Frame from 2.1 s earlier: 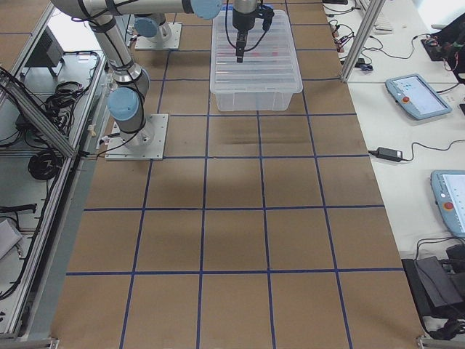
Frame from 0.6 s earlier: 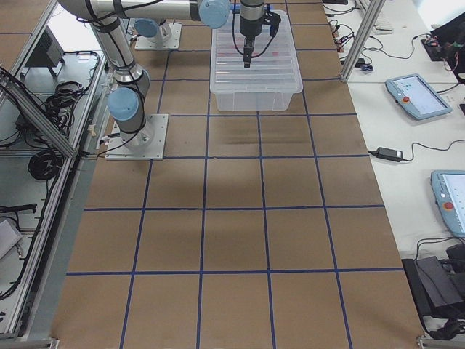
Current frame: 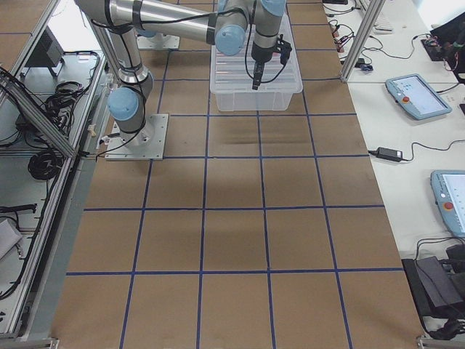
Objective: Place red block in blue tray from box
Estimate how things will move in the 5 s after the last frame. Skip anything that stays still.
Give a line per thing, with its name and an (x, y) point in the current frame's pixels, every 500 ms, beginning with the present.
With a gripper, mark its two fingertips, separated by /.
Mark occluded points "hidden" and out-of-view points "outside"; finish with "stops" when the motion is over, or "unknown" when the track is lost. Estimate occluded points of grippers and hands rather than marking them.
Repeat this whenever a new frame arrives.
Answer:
clear plastic box lid: (254, 49) (254, 49) (254, 49) (254, 49) (254, 51) (255, 56) (255, 61) (255, 66) (255, 69) stops
robot's right gripper: (257, 73)/(255, 89) (259, 82)/(257, 98) (260, 87)/(259, 102) (260, 89)/(258, 105) (261, 93)/(260, 109) (262, 98)/(260, 114) (262, 105)/(260, 121) (262, 109)/(261, 126) (261, 116)/(260, 132) (260, 117)/(260, 134) (261, 112)/(260, 129)

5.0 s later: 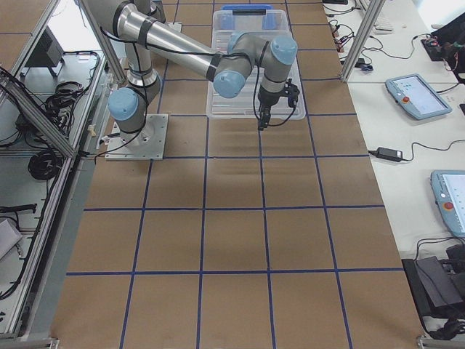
robot's left gripper: outside (241, 9)/(247, 17) (237, 21)/(246, 28) (232, 25)/(241, 32) (228, 28)/(237, 36) (227, 35)/(236, 43) (228, 38)/(237, 46) (227, 43)/(235, 51) (229, 48)/(235, 53) (232, 47)/(235, 50) (239, 30)/(242, 33)
robot's right gripper: (261, 112)/(260, 129) (255, 102)/(254, 119) (249, 91)/(247, 108) (249, 87)/(247, 104) (246, 83)/(245, 100) (246, 79)/(244, 95) (246, 79)/(244, 95) (246, 79)/(243, 94) (245, 77)/(243, 93) (244, 72)/(244, 87) (245, 71)/(245, 86)

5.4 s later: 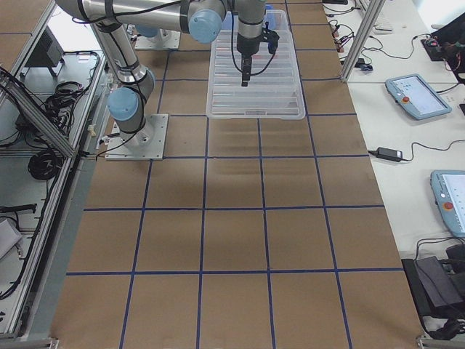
robot's left gripper: (246, 7)/(248, 10) outside outside/(255, 0) (251, 10)/(251, 13) (249, 13)/(250, 16) outside/(253, 6) outside outside outside outside outside
robot's right gripper: (245, 71)/(245, 86) (244, 70)/(244, 85) (244, 70)/(244, 86) (244, 71)/(244, 86) (244, 71)/(244, 86) (244, 70)/(244, 85) (246, 77)/(245, 92) (248, 98)/(246, 115) (251, 121)/(249, 140) (247, 125)/(245, 144) (247, 121)/(246, 139)

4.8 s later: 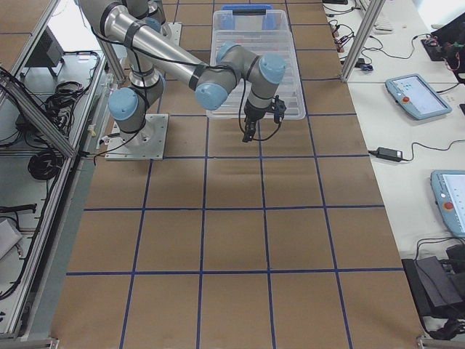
clear plastic box lid: (254, 72) (254, 69) (254, 67) (254, 63) (254, 57) (254, 52) stops
robot's right gripper: (247, 123)/(245, 141) (247, 119)/(246, 137) (246, 115)/(246, 133) (248, 110)/(248, 127) (248, 102)/(249, 118) (249, 97)/(249, 113) (248, 96)/(249, 112) (248, 95)/(249, 111) (249, 91)/(251, 107) (239, 72)/(240, 87) (234, 57)/(234, 71)

